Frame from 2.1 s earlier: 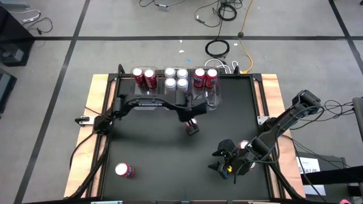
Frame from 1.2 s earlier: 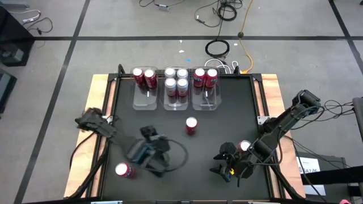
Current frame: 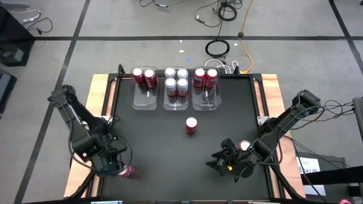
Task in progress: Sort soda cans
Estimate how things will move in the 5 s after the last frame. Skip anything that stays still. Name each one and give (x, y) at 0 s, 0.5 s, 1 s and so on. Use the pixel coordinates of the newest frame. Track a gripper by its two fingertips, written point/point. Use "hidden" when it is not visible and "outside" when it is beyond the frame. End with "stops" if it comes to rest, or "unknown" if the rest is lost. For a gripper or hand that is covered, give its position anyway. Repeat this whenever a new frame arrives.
red soda can: (125, 170) (125, 170) (125, 170) (125, 171) (129, 169) (147, 156) (171, 133) (175, 121) (178, 118) stops
robot's left gripper: (120, 151)/(125, 165) (122, 159)/(127, 174) (122, 162)/(127, 177) (122, 163)/(126, 178) (123, 164)/(127, 176) (143, 150)/(148, 161) (166, 123)/(172, 133) (171, 115)/(177, 123) (176, 110)/(183, 118) (176, 111)/(183, 119) (176, 112)/(185, 121)
robot's right gripper: (206, 163)/(211, 156) (206, 164)/(211, 156) (206, 164)/(211, 156) (206, 164)/(211, 156) (206, 164)/(211, 156) (207, 165)/(211, 156) (212, 173)/(215, 163) stops

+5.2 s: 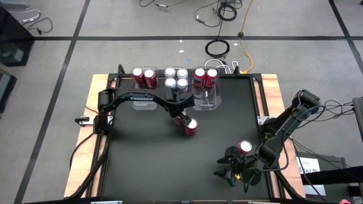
robot's left gripper: (175, 114)/(184, 123) (166, 110)/(174, 121) (160, 129)/(163, 145) (157, 148)/(156, 164) (146, 148)/(143, 163) stops
robot's right gripper: (214, 173)/(217, 162) (214, 173)/(217, 163) (208, 165)/(213, 156) (198, 154)/(203, 145) (211, 128)/(222, 122) (231, 142)/(244, 139) (238, 145)/(250, 143) (236, 148)/(249, 146) (240, 146)/(253, 145) (238, 149)/(250, 147) (238, 150)/(249, 148)

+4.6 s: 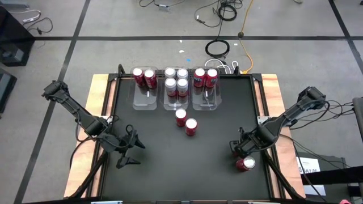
red soda can: (242, 149) (242, 149) (226, 129) (196, 128) (166, 126) (167, 130) stops
robot's right gripper: (237, 149)/(250, 148) (238, 150)/(249, 148) (227, 133)/(237, 131) (177, 120)/(186, 112) (166, 128)/(174, 120) (167, 133)/(175, 126) (167, 136)/(175, 128) (166, 137)/(175, 128) (172, 138)/(180, 127) (200, 148)/(210, 133) (239, 162)/(250, 149)

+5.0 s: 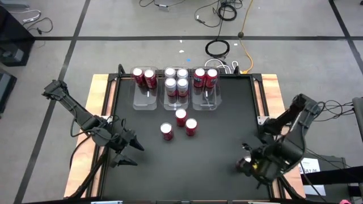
red soda can: (246, 164) (246, 164) (246, 164) (246, 163) (237, 162) (215, 156) (181, 148) (174, 141) (176, 141) stops
robot's left gripper: (144, 152)/(138, 166) (146, 148)/(140, 162) (146, 148)/(140, 162) (145, 148)/(140, 162) (143, 143)/(140, 158) (139, 137)/(138, 152) stops
robot's right gripper: (239, 162)/(250, 149) (245, 164)/(256, 152) (242, 167)/(254, 157) (241, 167)/(252, 159) (240, 167)/(249, 161) (216, 160)/(224, 153) (176, 153)/(184, 143) (175, 145)/(184, 137) (173, 142)/(182, 135) stops

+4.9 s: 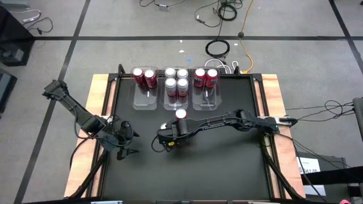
red soda can: (181, 118) (181, 118) hidden (181, 118) (181, 118) (181, 118) (181, 118) (191, 107) (201, 96) (209, 87) (210, 87)
robot's right gripper: (172, 142)/(183, 135) (170, 142)/(183, 134) (168, 129)/(181, 120) (172, 116)/(183, 107) (175, 116)/(186, 108) (175, 120)/(187, 111) (177, 119)/(186, 113) (175, 114)/(183, 108) (196, 89)/(207, 85) (204, 89)/(214, 85) (205, 89)/(215, 86)

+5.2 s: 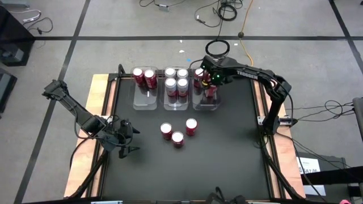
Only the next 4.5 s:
robot's right gripper: (206, 87)/(216, 85) (209, 90)/(218, 87) (207, 89)/(218, 86) (207, 84)/(220, 81) (205, 92)/(218, 89) (187, 121)/(199, 116) (186, 124)/(200, 118) (185, 126)/(198, 119) (185, 128)/(198, 122) (186, 128)/(197, 122)

